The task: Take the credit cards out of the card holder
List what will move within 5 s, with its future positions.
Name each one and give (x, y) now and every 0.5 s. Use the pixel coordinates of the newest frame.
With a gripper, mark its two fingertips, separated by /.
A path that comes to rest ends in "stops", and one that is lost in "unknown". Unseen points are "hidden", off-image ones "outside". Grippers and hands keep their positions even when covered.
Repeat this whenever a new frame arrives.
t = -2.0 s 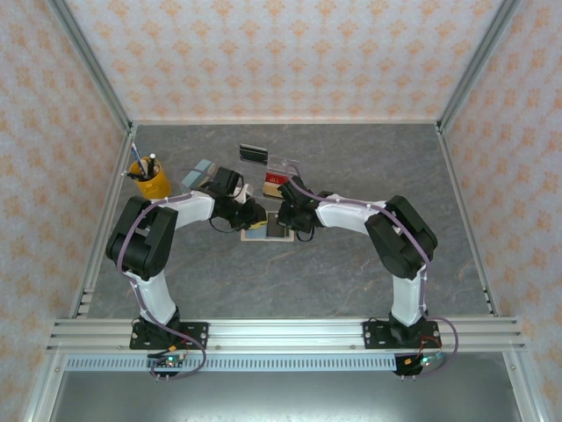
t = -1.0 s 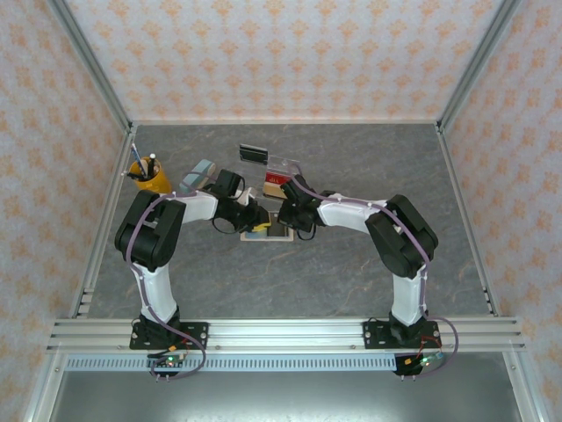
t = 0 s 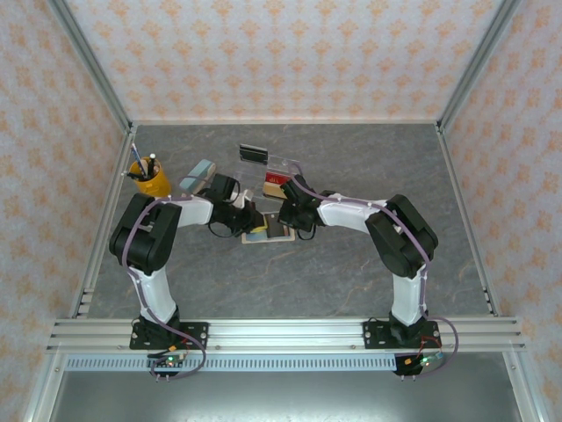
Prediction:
black credit card: (275, 226) (269, 225) (263, 226) (259, 225) (255, 223) (250, 221) (243, 189) (243, 177) (243, 174) (250, 155) (249, 157)
robot's left gripper: (266, 227)/(266, 227) (261, 226)/(261, 226) (254, 227)/(254, 227) (254, 228)/(255, 228) (258, 227)/(260, 226) (247, 220)/(248, 220) (240, 188)/(240, 188) (240, 177)/(240, 177) (229, 193)/(237, 183) (186, 205)/(214, 190) (181, 211)/(211, 197)
robot's right gripper: (286, 220)/(288, 221) (286, 220)/(287, 221) (272, 216)/(277, 218) (267, 222)/(271, 224) (266, 224)/(270, 225) (267, 219)/(273, 221) (254, 182)/(265, 191) (247, 175)/(250, 181) (252, 180)/(252, 180) (257, 150)/(257, 150) (250, 156)/(250, 156)

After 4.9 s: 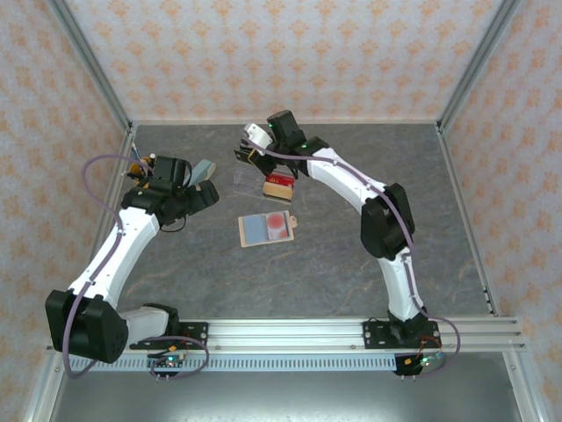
robot's left gripper: (181, 210)/(210, 196) (182, 212)/(212, 198) (183, 213)/(213, 200) (184, 213)/(214, 200) (185, 213)/(215, 200) (195, 214)/(223, 201) (220, 222)/(246, 211) (237, 227)/(256, 217) (243, 231)/(257, 224) (246, 233)/(256, 228) (247, 233)/(255, 229)
robot's right gripper: (252, 157)/(252, 157) (254, 149)/(254, 149) (255, 150)/(255, 150) (254, 149)/(255, 146) (254, 152)/(258, 145) (270, 161)/(283, 153) (294, 206)/(311, 206) (284, 224)/(293, 226) (280, 224)/(287, 226) stops

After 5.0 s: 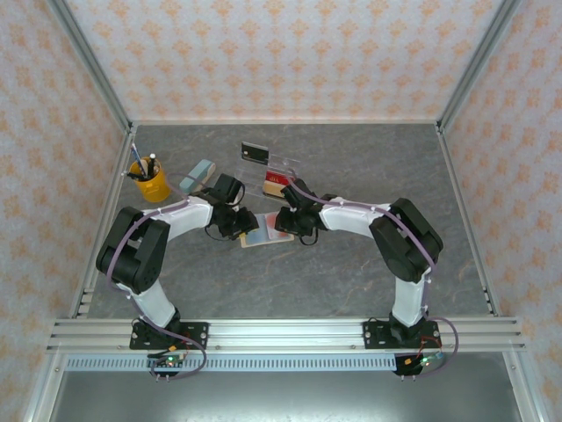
red credit card: (277, 226) (275, 225) (274, 225) hidden (251, 226) (250, 226) (250, 226) (250, 226) (249, 226) (249, 226) (254, 227)
robot's left gripper: (247, 233)/(255, 229) (247, 233)/(255, 229) (245, 232)/(253, 228) (236, 229)/(244, 225) (221, 227)/(227, 223) (233, 221)/(238, 218) (239, 224)/(242, 223) stops
robot's right gripper: (279, 227)/(288, 229) (276, 228)/(286, 230) (270, 223)/(279, 225) (256, 219)/(265, 222) (247, 217)/(256, 222) (259, 216)/(265, 218) (262, 222)/(266, 223) (261, 224)/(263, 225) (259, 224)/(261, 225) (260, 225)/(260, 225) (267, 226)/(267, 226)

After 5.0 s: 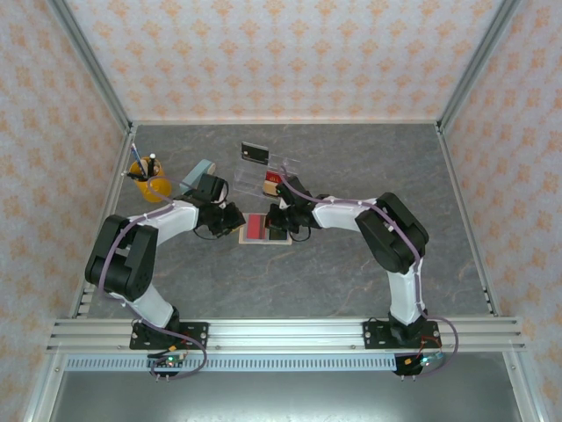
robot's left gripper: (240, 226)/(243, 224) (247, 223)/(249, 222) (247, 224)/(248, 224) (246, 227)/(247, 226) (246, 227)/(247, 226) (246, 226)/(247, 226) (246, 226)/(246, 225) (246, 226)/(246, 225) (246, 226)/(246, 226) (244, 225)/(246, 225) (251, 228)/(252, 227)

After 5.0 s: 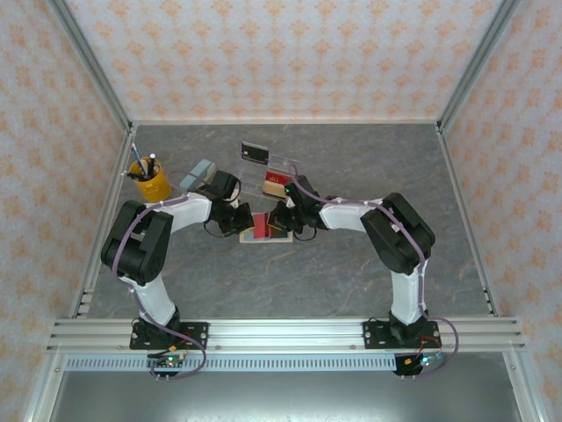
red credit card: (260, 226) (263, 225) (265, 224) (278, 200) (279, 173) (277, 173) (278, 175) (282, 178) stops
robot's left gripper: (251, 228)/(252, 227) (252, 227)/(252, 227) (250, 227)/(252, 227) (233, 215)/(246, 208) (197, 212)/(224, 198) (190, 215)/(218, 200) (192, 216)/(220, 202) stops
robot's right gripper: (270, 223)/(271, 223) (266, 222)/(269, 224) (273, 221)/(273, 221) (288, 197)/(288, 197) (282, 163)/(282, 163) (277, 171)/(277, 171) (281, 172)/(281, 172) (280, 173)/(280, 173) (282, 176)/(282, 176) (280, 174)/(281, 170) (278, 172)/(283, 164)

